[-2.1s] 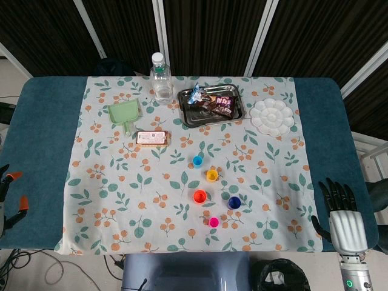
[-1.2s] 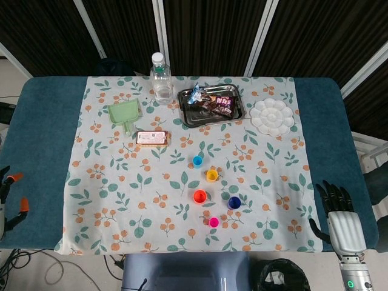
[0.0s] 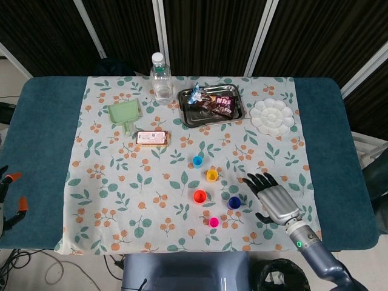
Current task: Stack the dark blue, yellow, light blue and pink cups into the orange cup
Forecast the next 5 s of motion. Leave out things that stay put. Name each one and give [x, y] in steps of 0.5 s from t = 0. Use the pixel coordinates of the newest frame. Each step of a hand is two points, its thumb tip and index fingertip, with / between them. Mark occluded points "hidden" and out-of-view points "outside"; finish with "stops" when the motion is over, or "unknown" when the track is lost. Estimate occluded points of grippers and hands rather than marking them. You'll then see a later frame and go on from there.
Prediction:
dark blue cup: [234, 203] [234, 203] [234, 203] [234, 203] [234, 203] [234, 203] [235, 203] [229, 200] [219, 193] [201, 195] [198, 194]
right robot hand: [256, 214]/[243, 179] [241, 215]/[229, 188] [238, 212]/[228, 190] [236, 211]/[228, 193] [235, 210]/[228, 194] [236, 210]/[230, 194] [237, 210]/[231, 196] [231, 206]/[226, 192] [222, 199]/[216, 185] [204, 203]/[197, 188] [201, 201]/[195, 186]

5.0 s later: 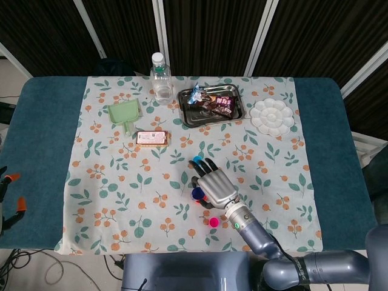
yellow cup: hidden hidden hidden [212, 176] [212, 176] [212, 176] [212, 176] [212, 176] [211, 175] [207, 180] [201, 190]
right robot hand: [201, 201]/[195, 186] [204, 202]/[198, 188] [206, 203]/[196, 182] [209, 198]/[198, 172] [213, 189]/[204, 166] [215, 183]/[208, 163] [214, 182]/[209, 165] [213, 182]/[210, 168] [213, 181]/[210, 168] [210, 187]/[205, 174] [204, 196]/[198, 183]

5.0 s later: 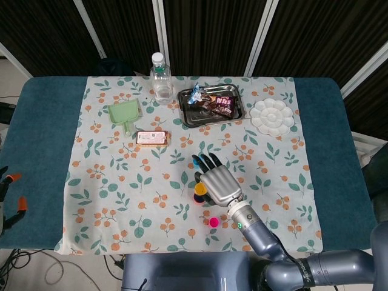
right robot hand: [204, 196]/[198, 182] [205, 201]/[198, 187] [205, 203]/[197, 186] [205, 201]/[192, 174] [206, 187]/[197, 160] [204, 173]/[199, 152] [200, 170]/[195, 153] [198, 169]/[194, 154] [197, 167]/[194, 155] stops

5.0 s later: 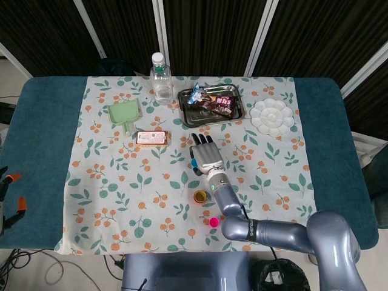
light blue cup: [196, 162] [192, 169] [198, 184] [204, 193] [202, 196] stops
left robot hand: [22, 198]/[20, 175] [22, 198]/[20, 175] [22, 198]/[20, 175] [23, 198]/[21, 175] [23, 198]/[21, 175] [22, 198]/[20, 175] [23, 198]/[21, 175] [27, 198]/[27, 176] stops
right robot hand: [195, 169]/[192, 157] [192, 176]/[188, 164] [199, 192]/[194, 179] [204, 200]/[199, 187] [202, 203]/[197, 190] [203, 203]/[197, 188] [208, 207]/[197, 182] [226, 209]/[212, 180] [236, 227]/[222, 196] [227, 235]/[215, 208] [221, 233]/[211, 213]

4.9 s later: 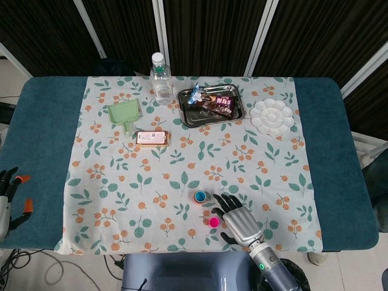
pink cup: [213, 222] [213, 222] [213, 222] [214, 224] [215, 219] [208, 201] [202, 195] stops
right robot hand: [221, 233]/[212, 212] [218, 231]/[210, 215] [216, 230]/[211, 216] [215, 230]/[211, 218] [216, 225]/[212, 213] [210, 208]/[205, 195] [204, 202]/[198, 189] [204, 202]/[199, 190] [205, 207]/[200, 195] [216, 199]/[203, 166] [284, 199]/[286, 161]

